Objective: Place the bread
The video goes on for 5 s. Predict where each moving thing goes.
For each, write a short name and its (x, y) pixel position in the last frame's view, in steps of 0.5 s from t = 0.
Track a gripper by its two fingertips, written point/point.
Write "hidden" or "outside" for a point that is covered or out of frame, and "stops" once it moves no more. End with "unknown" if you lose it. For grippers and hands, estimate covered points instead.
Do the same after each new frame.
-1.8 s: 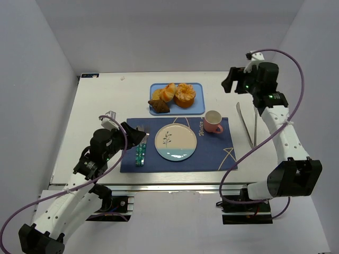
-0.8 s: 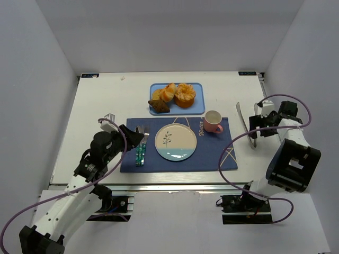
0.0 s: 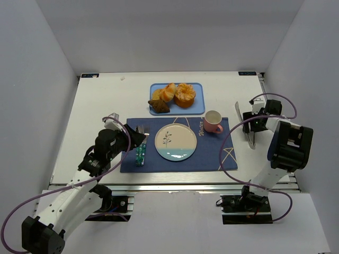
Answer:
metal tongs: (248, 125) (237, 103) (216, 82) (189, 85) (186, 86) (184, 89) (183, 93) (183, 95) (183, 96) (186, 94) (190, 89)
golden round bread roll: (168, 93) (168, 93) (168, 93) (168, 93) (168, 93) (168, 93) (168, 93) (168, 93) (168, 93) (170, 91) (171, 85)
robot's left gripper: (138, 137)/(145, 135) (137, 136)/(144, 134) (137, 134)/(143, 132) (135, 135)/(142, 133) (133, 135)/(141, 133) stops
robot's right gripper: (244, 130)/(255, 128) (248, 122)/(250, 121) (218, 89)/(225, 87) (190, 90)/(195, 90) (185, 90)/(191, 91) (181, 95)/(188, 96) (183, 98)/(189, 99) (181, 100)/(187, 101) (182, 100)/(186, 101) (184, 99)/(186, 99) (190, 91)/(192, 91)

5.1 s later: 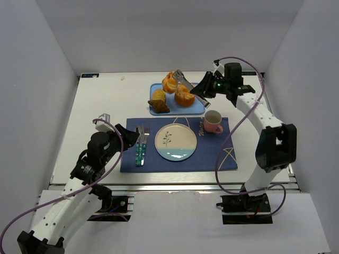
metal tongs: (191, 87) (193, 129) (195, 143) (196, 137) (190, 114) (180, 100) (177, 99) (174, 101) (175, 105) (175, 105) (174, 93)
golden round bread roll: (171, 83) (167, 128) (169, 144) stops
yellow bread slice: (158, 96) (158, 96) (158, 96) (158, 96) (158, 96) (158, 96) (158, 96) (158, 96) (158, 96) (158, 96) (157, 84)
robot's right gripper: (190, 92)/(192, 93) (195, 129)/(196, 128) (198, 150)/(200, 150) (198, 144)/(202, 142) (192, 119)/(196, 119) (180, 104)/(184, 106) (176, 102)/(180, 104) (173, 105)/(177, 107) (174, 108)/(179, 110) (174, 108)/(176, 109) (174, 99)/(175, 100)

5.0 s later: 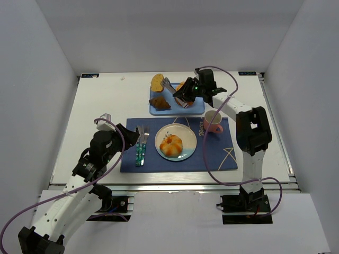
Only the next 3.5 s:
metal tongs: (174, 92) (181, 100) (191, 129) (195, 142) (196, 136) (210, 115) (244, 114) (243, 125)
yellow bread slice: (157, 83) (157, 89) (163, 122) (167, 136) stops
robot's right gripper: (174, 96)/(175, 97) (179, 98)/(180, 99) (193, 134)/(194, 134) (195, 147)/(199, 148) (196, 140)/(200, 141) (211, 113)/(212, 113) (242, 122)/(246, 122) (241, 130)/(256, 130)

